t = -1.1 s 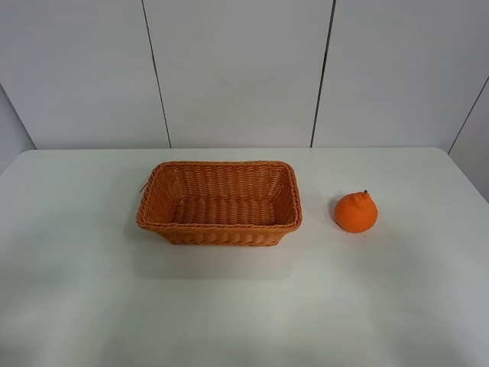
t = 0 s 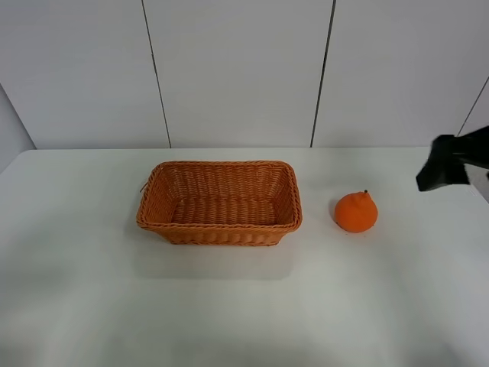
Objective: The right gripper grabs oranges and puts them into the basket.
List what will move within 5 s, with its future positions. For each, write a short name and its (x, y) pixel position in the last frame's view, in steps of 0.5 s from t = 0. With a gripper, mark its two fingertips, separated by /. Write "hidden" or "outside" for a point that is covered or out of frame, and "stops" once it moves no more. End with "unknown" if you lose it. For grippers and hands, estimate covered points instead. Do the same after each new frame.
orange fruit: (356, 212) (356, 212) (356, 212) (356, 212) (358, 209) (359, 159) (308, 137) (227, 174) (220, 197) (216, 201) (214, 200)
black robot gripper: (420, 190)/(487, 180) (359, 179)/(410, 175) (342, 197)/(389, 193) (336, 212)/(381, 207) (348, 211)/(375, 201) (351, 161)/(375, 146) (301, 137)/(323, 123) (219, 175)/(238, 163) (204, 200)/(233, 185) (192, 169)/(236, 152) (253, 134)/(299, 124)

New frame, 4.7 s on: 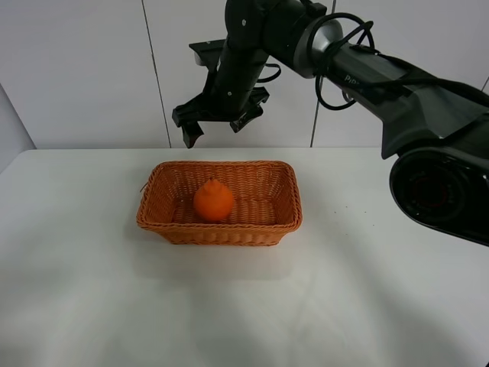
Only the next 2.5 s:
black robot gripper: (189, 148)/(235, 131) (289, 127)/(334, 121) (356, 118)/(401, 118) (382, 131)/(435, 131) (401, 141)/(462, 141) outside

